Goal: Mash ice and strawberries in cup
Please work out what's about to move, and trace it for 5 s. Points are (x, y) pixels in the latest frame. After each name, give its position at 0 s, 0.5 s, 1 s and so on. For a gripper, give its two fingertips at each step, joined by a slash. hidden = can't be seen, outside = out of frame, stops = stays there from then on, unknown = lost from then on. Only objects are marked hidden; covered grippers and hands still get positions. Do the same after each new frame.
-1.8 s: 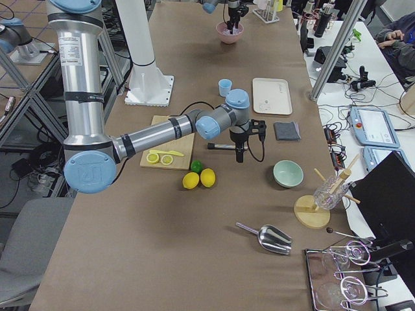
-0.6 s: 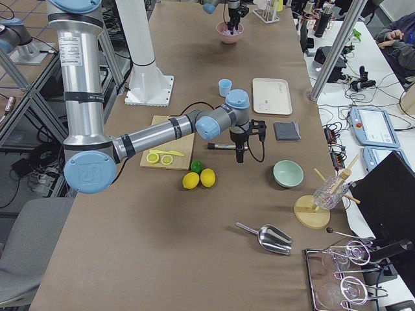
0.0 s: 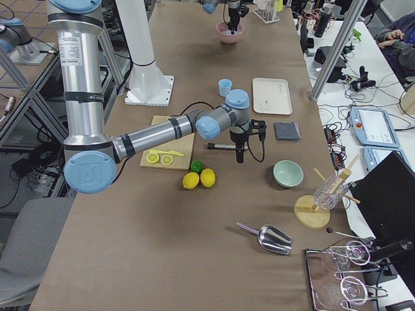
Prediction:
clear ice cube: hidden hidden hidden (234, 35) (233, 49) (232, 63) (231, 71) (230, 76) hidden hidden hidden
robot's left gripper: (236, 31)/(233, 34) (235, 32)/(233, 34) (236, 29)/(234, 30) (240, 27)/(238, 28) (242, 35)/(241, 36) (236, 58)/(235, 60) (232, 73)/(231, 74) (232, 74)/(232, 76) (230, 76)/(230, 77) (229, 74)/(228, 76) (230, 59)/(226, 66)

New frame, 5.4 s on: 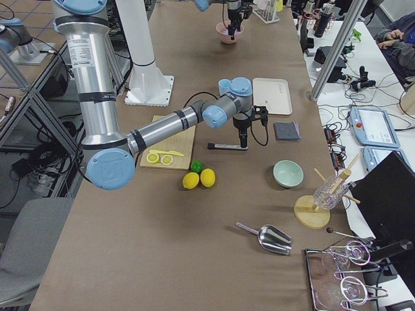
robot's left gripper: (238, 33)/(233, 41) (239, 8)/(235, 15) outside outside stops
robot's right gripper: (242, 132)/(244, 148) (240, 127)/(241, 142) (238, 121)/(239, 135) (239, 120)/(239, 132) (241, 117)/(241, 129) (240, 119)/(240, 130) (240, 121)/(241, 130) (241, 122)/(242, 130) (243, 121)/(243, 125) (246, 100)/(246, 104) (237, 78)/(237, 82)

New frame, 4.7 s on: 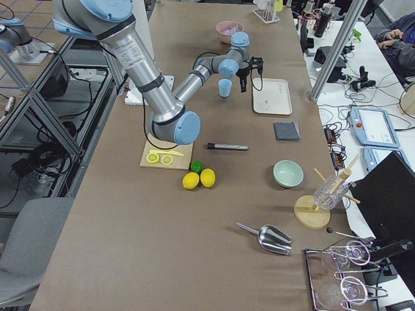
robot's right gripper: (243, 86)/(244, 90) (232, 77)/(232, 81) (227, 78)/(227, 82) (225, 73)/(224, 83) (235, 75)/(233, 86) (243, 93)/(243, 104) (246, 118)/(246, 130) (241, 137)/(242, 149) (239, 139)/(240, 152) (237, 141)/(238, 153) (236, 144)/(236, 153)

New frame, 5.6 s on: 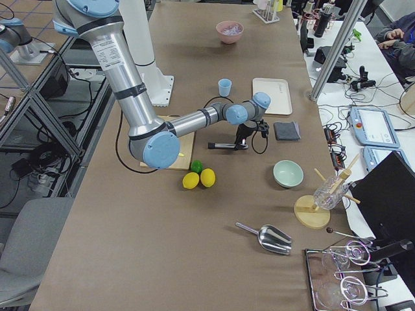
steel muddler with black tip: (228, 146) (229, 133) (231, 120) (230, 101) (229, 81) (227, 61) (226, 64) (226, 67) (226, 65) (226, 56) (227, 58)
robot's right gripper: (235, 146)/(236, 150) (239, 134)/(240, 138) (239, 115)/(241, 118) (243, 92)/(245, 95) (238, 68)/(241, 71) (232, 51)/(235, 54) (230, 50)/(233, 53) (228, 57)/(231, 60) (228, 65)/(231, 67) (227, 49)/(230, 51) (228, 56)/(232, 58)

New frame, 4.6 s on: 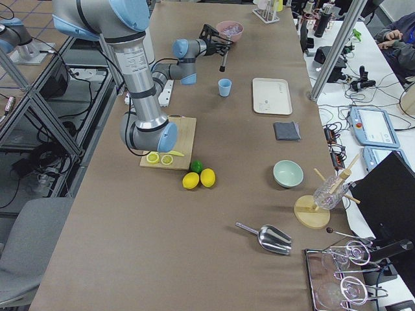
steel muddler with black tip: (226, 54) (227, 59) (229, 63) (229, 66) (226, 61) (222, 57) (219, 74) (219, 94) (222, 115) (226, 134) (229, 152)
robot's right gripper: (227, 46)/(230, 48) (229, 59)/(232, 62) (230, 66)/(233, 68) (232, 57)/(236, 59) (231, 49)/(234, 52) (228, 51)/(230, 55) (229, 69)/(229, 74) (225, 95)/(225, 99) (231, 119)/(231, 123) (234, 142)/(235, 145) (237, 152)/(238, 156)

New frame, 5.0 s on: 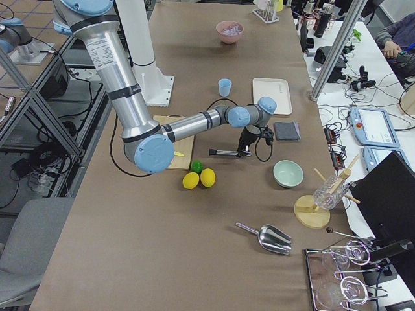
robot's right gripper: (238, 153)/(238, 157) (240, 156)/(240, 160) (240, 155)/(240, 159) (240, 151)/(241, 158) (249, 140)/(250, 153) (265, 132)/(269, 147) (259, 157)/(266, 174) (226, 188)/(229, 209) (209, 205)/(208, 226) (210, 202)/(209, 223) (212, 196)/(212, 217)

